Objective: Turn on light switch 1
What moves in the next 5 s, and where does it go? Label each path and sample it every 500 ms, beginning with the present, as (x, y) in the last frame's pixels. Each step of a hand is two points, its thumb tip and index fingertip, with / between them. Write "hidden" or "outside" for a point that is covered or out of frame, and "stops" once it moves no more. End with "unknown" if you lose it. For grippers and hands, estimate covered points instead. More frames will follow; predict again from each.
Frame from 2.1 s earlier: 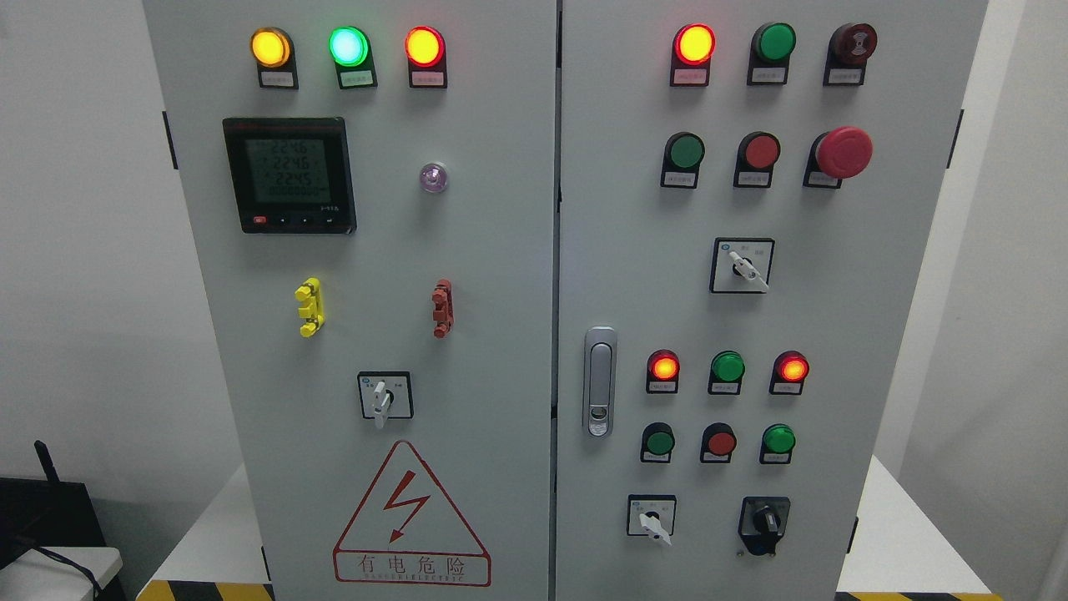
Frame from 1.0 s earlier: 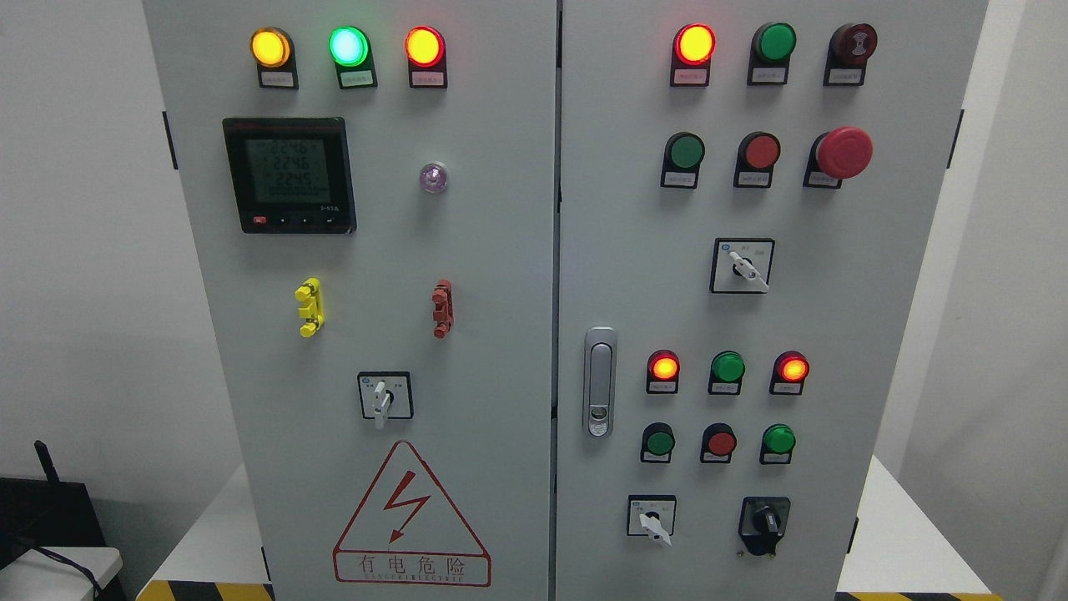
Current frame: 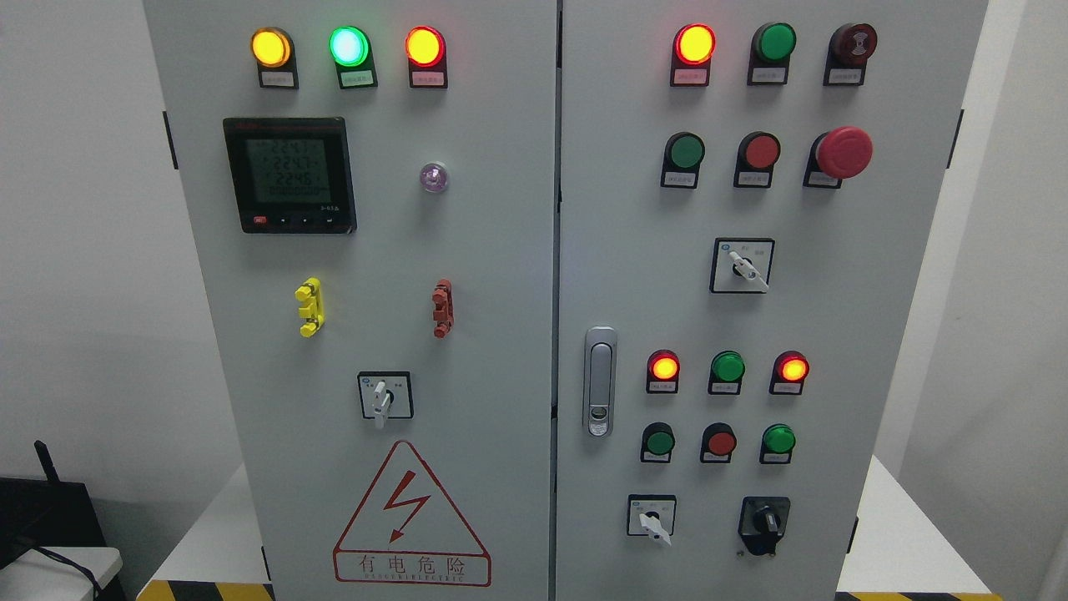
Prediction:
robot hand: outside outside outside outside outside outside (84, 500)/(103, 524) (163, 478)/(179, 503) (211, 468)/(240, 471) (269, 452)/(275, 451) (324, 436)/(308, 444)

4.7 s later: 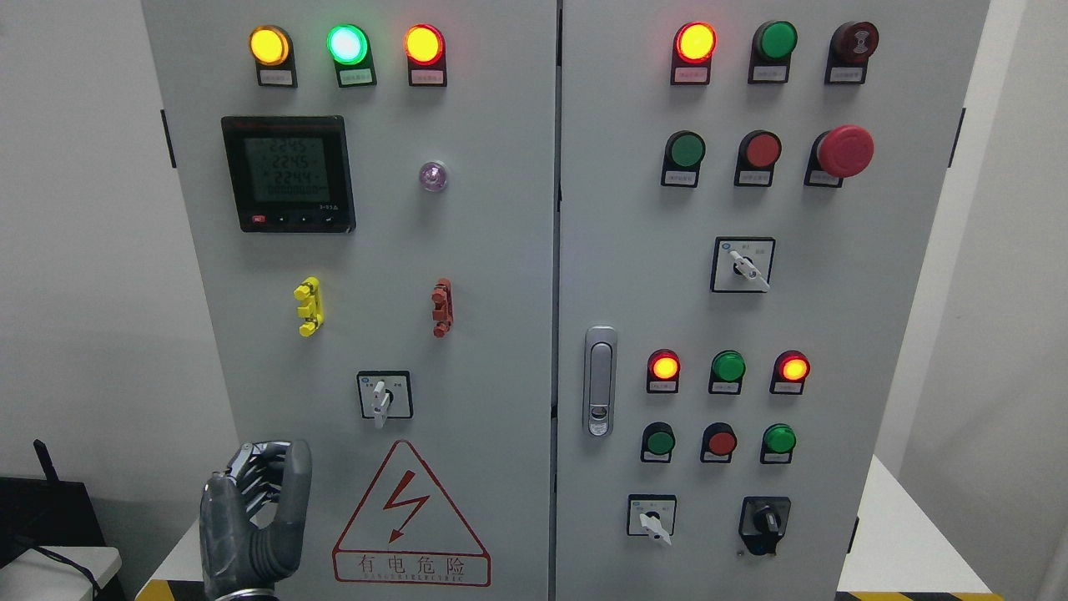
robot hand: (300, 442)/(285, 447) (340, 431)/(323, 442) (375, 420)/(355, 436) (383, 411)/(364, 425) (388, 403)/(371, 415) (392, 399)/(372, 411) (392, 397)/(372, 412) stops

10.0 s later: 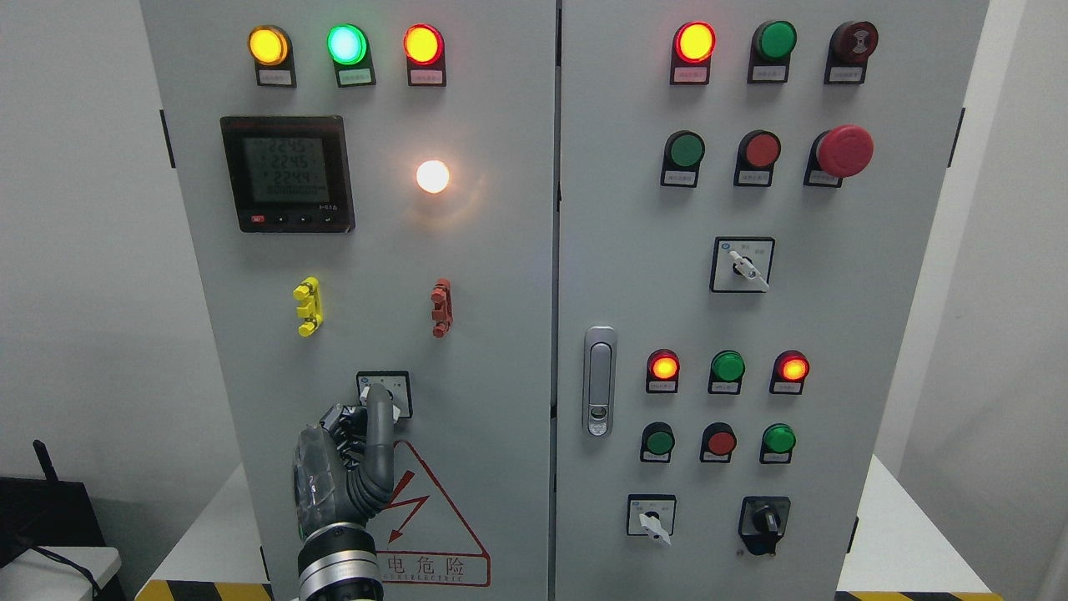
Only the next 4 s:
robot hand: (377, 387)/(365, 412) (375, 406)/(360, 425) (373, 424)/(355, 438) outside outside outside outside outside outside

